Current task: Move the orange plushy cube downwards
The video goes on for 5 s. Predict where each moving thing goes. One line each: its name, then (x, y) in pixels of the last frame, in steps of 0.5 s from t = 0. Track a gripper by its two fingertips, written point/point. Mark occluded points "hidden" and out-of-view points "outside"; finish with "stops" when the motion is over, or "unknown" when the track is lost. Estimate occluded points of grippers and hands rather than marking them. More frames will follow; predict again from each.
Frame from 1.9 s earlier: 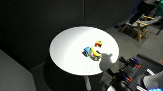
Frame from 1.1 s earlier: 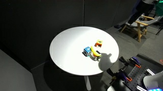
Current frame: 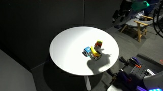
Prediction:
gripper: (121, 22)/(114, 24) (116, 25)/(109, 27) (113, 28)/(108, 31) (113, 28)/(107, 31) (112, 31)/(107, 34) (109, 34)/(105, 37) (106, 33)/(103, 37) (103, 35)/(101, 38) (102, 37)/(101, 41) (101, 38)/(100, 42) (101, 39)/(100, 43)

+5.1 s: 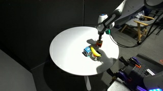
orange plush cube: (99, 44) (99, 44) (99, 44) (99, 44) (100, 44) (101, 43) (103, 40) (101, 39) (100, 39) (100, 39) (99, 41)
gripper: (101, 39)/(100, 42) (101, 39)/(100, 43) (101, 40)/(100, 43) (101, 41)/(100, 44) (102, 41)/(100, 44) (103, 40)/(102, 41) (105, 38)/(103, 39) (104, 37)/(101, 38) (102, 38)/(99, 38) (102, 38)/(99, 38) (101, 40)/(98, 40)

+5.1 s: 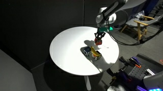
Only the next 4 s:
orange plush cube: (98, 41) (100, 44) (101, 46) (103, 48) (104, 50) stops
gripper: (101, 40)/(98, 41) (102, 42)/(99, 43) (105, 46)/(102, 47) (107, 49)/(104, 49) (108, 48)/(102, 49) (108, 47)/(102, 49) (107, 43)/(102, 46) (106, 41)/(102, 45) (106, 41)/(102, 45)

